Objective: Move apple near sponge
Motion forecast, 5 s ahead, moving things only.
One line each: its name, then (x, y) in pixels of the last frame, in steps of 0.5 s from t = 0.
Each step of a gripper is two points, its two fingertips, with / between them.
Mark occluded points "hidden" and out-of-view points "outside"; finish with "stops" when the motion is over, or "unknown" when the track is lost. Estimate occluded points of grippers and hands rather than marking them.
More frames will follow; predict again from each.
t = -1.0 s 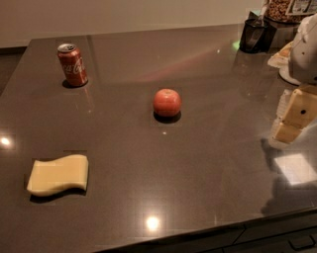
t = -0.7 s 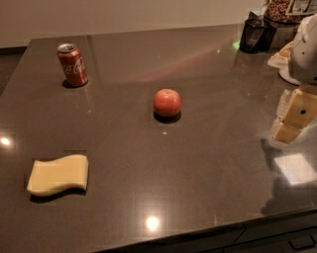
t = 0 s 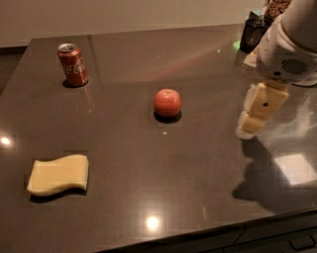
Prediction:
red apple: (167, 103) (167, 103) (167, 103) (167, 103) (167, 103) (167, 103) (166, 104) (164, 107) (151, 114) (125, 136) (107, 152)
robot gripper: (244, 135)/(246, 63) (207, 126)/(222, 63) (183, 124)/(201, 69) (167, 123)/(184, 73) (154, 122)/(171, 77) (155, 119)/(168, 82) (160, 113)/(165, 96) (159, 116)/(163, 98) (149, 125)/(150, 101) (125, 150)/(123, 119) (109, 168)/(105, 134)

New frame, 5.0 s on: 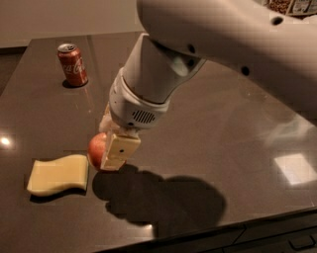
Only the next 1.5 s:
red apple: (107, 152) (106, 158) (106, 162) (105, 163)
robot gripper: (109, 168)/(105, 134) (107, 174)/(104, 141) (107, 177)/(104, 144) (106, 178)/(103, 146)

